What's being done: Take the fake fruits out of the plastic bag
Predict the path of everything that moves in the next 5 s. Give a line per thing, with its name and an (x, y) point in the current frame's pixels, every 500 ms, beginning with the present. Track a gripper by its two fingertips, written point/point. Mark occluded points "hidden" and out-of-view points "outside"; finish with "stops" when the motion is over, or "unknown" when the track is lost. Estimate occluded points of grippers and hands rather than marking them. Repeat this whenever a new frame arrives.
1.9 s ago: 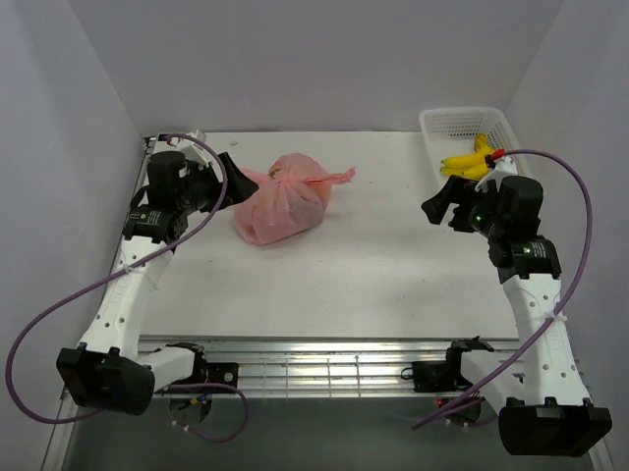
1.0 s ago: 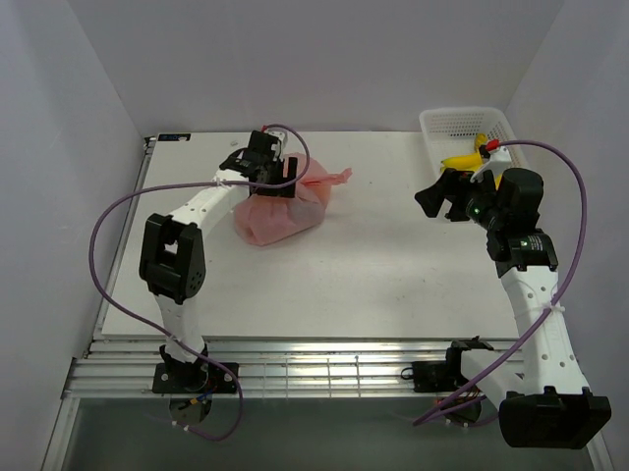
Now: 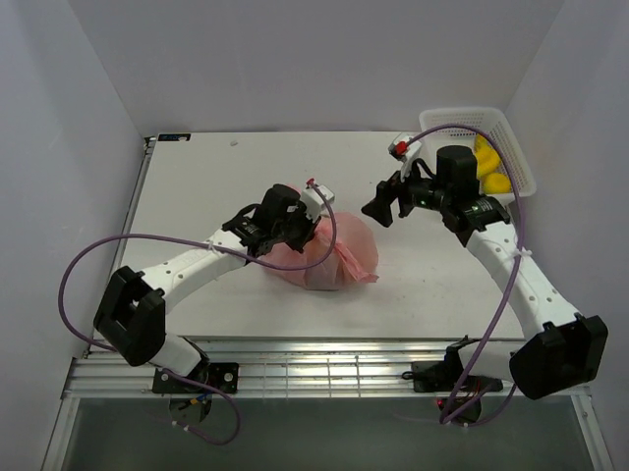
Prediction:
pink plastic bag: (325, 251) (327, 261) (323, 261) (324, 263) (338, 258) (351, 262) (340, 262) (338, 260) (337, 262) (337, 261) (343, 180)
orange: hidden hidden hidden hidden (375, 267) (377, 275) (366, 285) (367, 285) (368, 286) (371, 286) (372, 232)
robot's left gripper: (313, 236)/(313, 236) (316, 255)/(316, 255) (314, 253)/(314, 253) (313, 255)/(313, 255) (309, 257)/(309, 257) (302, 258)/(302, 258) (294, 250)/(294, 250) (280, 243)/(309, 251) (307, 220)/(338, 234) (334, 218)/(334, 218) (298, 110)/(298, 110)
robot's right gripper: (362, 208)/(382, 187) (343, 247)/(354, 224) (332, 254)/(337, 243) (333, 247)/(336, 241) (355, 228)/(356, 227) (417, 225)/(418, 225) (406, 215)/(410, 214) (376, 241)/(404, 232) (377, 276)/(406, 272) (389, 278)/(390, 278) (396, 137)/(396, 137)

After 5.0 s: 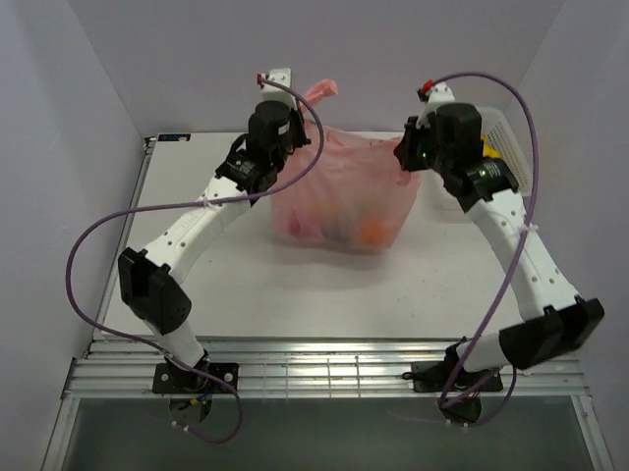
pink plastic bag: (344, 183) (330, 136) (318, 179) (306, 207) (302, 209) (301, 213) (301, 218) (301, 221) (302, 222) (302, 221) (303, 227)
orange: (372, 232) hidden hidden hidden hidden hidden (329, 233) (330, 233) (330, 232) (334, 231) (335, 231)
robot's left gripper: (301, 119)/(301, 119) (282, 147)/(282, 147) (295, 231)/(295, 231) (290, 231)/(290, 231) (289, 231)/(289, 231) (288, 230)/(288, 230) (283, 235)/(288, 236) (270, 244)/(298, 247) (269, 227)/(302, 230) (284, 229)/(284, 229) (298, 261)/(298, 261)
robot's right gripper: (396, 151)/(396, 151) (380, 162)/(380, 161) (363, 237)/(385, 225) (338, 240)/(358, 216) (311, 237)/(328, 212) (300, 239)/(317, 214) (313, 221)/(313, 221) (314, 214)/(314, 214) (314, 211)/(314, 211) (321, 198)/(321, 198) (325, 201)/(325, 201)

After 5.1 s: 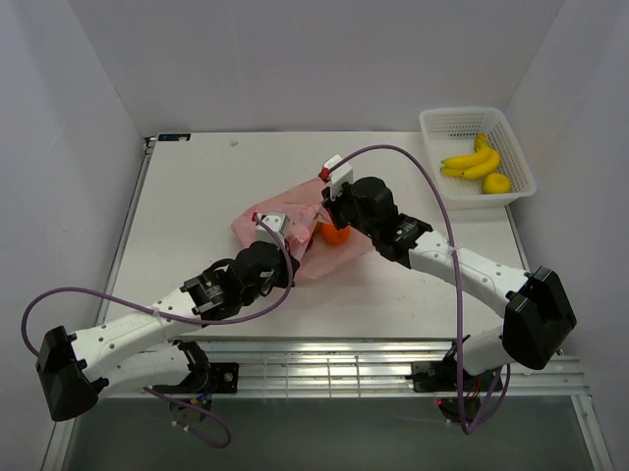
dark red apple: (303, 238) hidden hidden hidden hidden hidden hidden (296, 233) (350, 196) (440, 165) (461, 176)
orange: (335, 231) (332, 231) (332, 233) hidden (329, 225) (328, 225) (326, 225) hidden (322, 230) stops
yellow-green mango: (316, 223) hidden hidden hidden hidden hidden hidden (304, 220) stops
robot's left gripper: (298, 263)/(298, 263) (293, 269)/(293, 269) (296, 275)/(296, 275) (297, 279)/(297, 279) (292, 273)/(292, 273) (293, 271)/(293, 271) (293, 271)/(293, 271) (290, 268)/(290, 268) (289, 267)/(289, 267) (293, 271)/(293, 271) (293, 272)/(293, 272)
robot's right gripper: (324, 202)/(324, 202) (324, 244)/(347, 222) (315, 276)/(337, 256) (303, 252)/(327, 235) (288, 252)/(310, 233) (279, 240)/(303, 223) (277, 246)/(301, 232) (283, 240)/(304, 228) (326, 217)/(351, 204) (448, 148)/(475, 152) (463, 150)/(493, 157)

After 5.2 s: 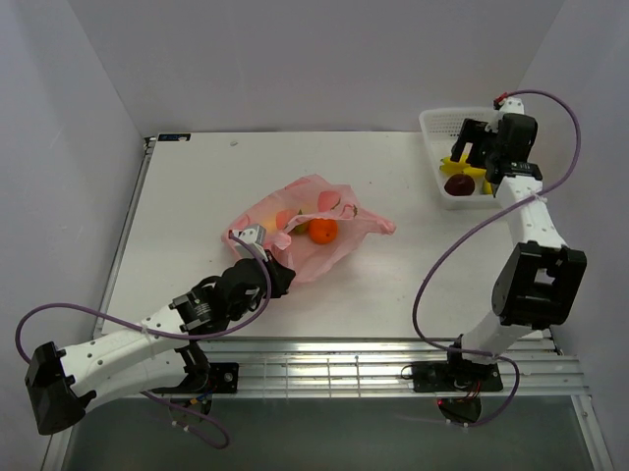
orange: (322, 231) (322, 231) (322, 232) (321, 233) (321, 233) (321, 229) (349, 199) (432, 155) (480, 164) (480, 176) (480, 176)
robot's right gripper: (452, 149)/(483, 154) (326, 240)/(348, 217) (309, 267)/(332, 246) (310, 236)/(335, 220) (306, 232)/(330, 217) (308, 240)/(329, 226) (317, 222)/(339, 203) (426, 144)/(456, 143) (470, 157)/(501, 164) (434, 154)/(464, 154) (321, 239)/(340, 211)

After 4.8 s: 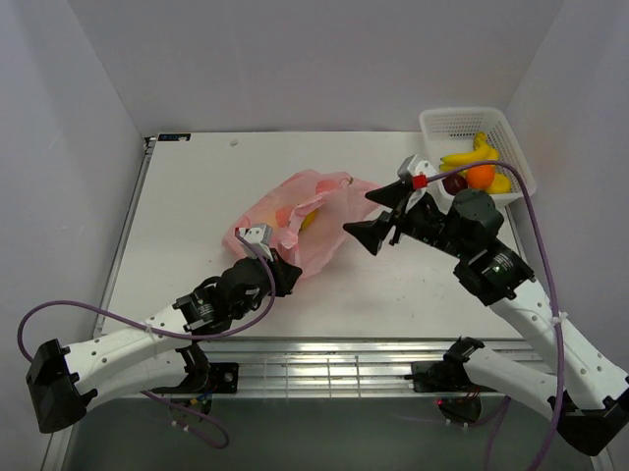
pink plastic bag: (302, 222) (300, 223) (297, 226) (293, 230) (294, 237) (294, 243) (289, 248) (280, 256) (277, 245) (277, 239) (279, 239)
yellow-green mango: (306, 216) (309, 217) (307, 221) hidden hidden hidden hidden hidden (290, 216) (357, 180) (446, 134)
robot's right gripper: (343, 222)/(364, 194) (304, 254)/(324, 233) (298, 237)/(322, 221) (292, 220)/(318, 208) (296, 237)/(319, 221) (288, 240)/(308, 221) (283, 247)/(303, 228) (275, 253)/(289, 239) (286, 241)/(303, 226) (321, 219)/(343, 204) (434, 146)/(459, 146)

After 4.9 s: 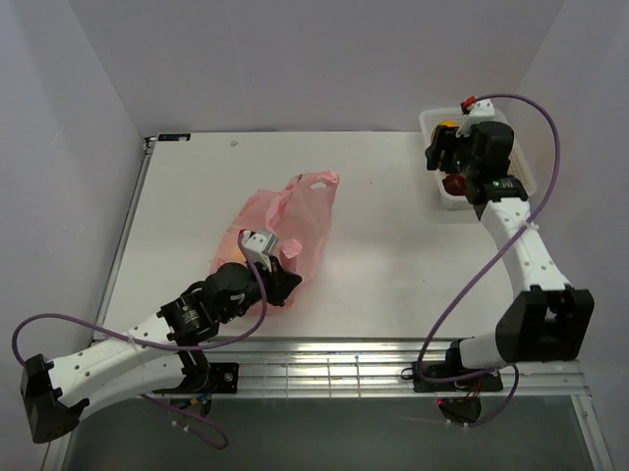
pink plastic bag: (278, 238) (280, 241) (281, 241) (279, 244) (281, 247) (289, 263) (294, 284) (294, 295) (293, 289) (296, 275) (318, 239)
yellow-green mango: (446, 134) hidden (452, 162) stops
bright red apple: hidden hidden hidden hidden hidden hidden hidden hidden hidden (320, 226) (333, 180)
robot's left gripper: (300, 277)/(300, 277) (303, 282)/(303, 282) (302, 282)/(302, 282) (302, 282)/(302, 282) (301, 283)/(301, 283) (308, 265)/(308, 265) (301, 268)/(301, 268) (301, 277)/(301, 277) (302, 276)/(302, 276) (302, 263)/(302, 263) (301, 260)/(301, 260)
robot's right gripper: (426, 151)/(452, 150) (453, 139)/(484, 143) (375, 179)/(400, 162) (300, 256)/(313, 232) (293, 268)/(308, 245) (275, 296)/(283, 271) (280, 322)/(283, 297) (282, 341)/(286, 313) (281, 325)/(289, 300) (303, 253)/(321, 233) (321, 190)/(341, 172)

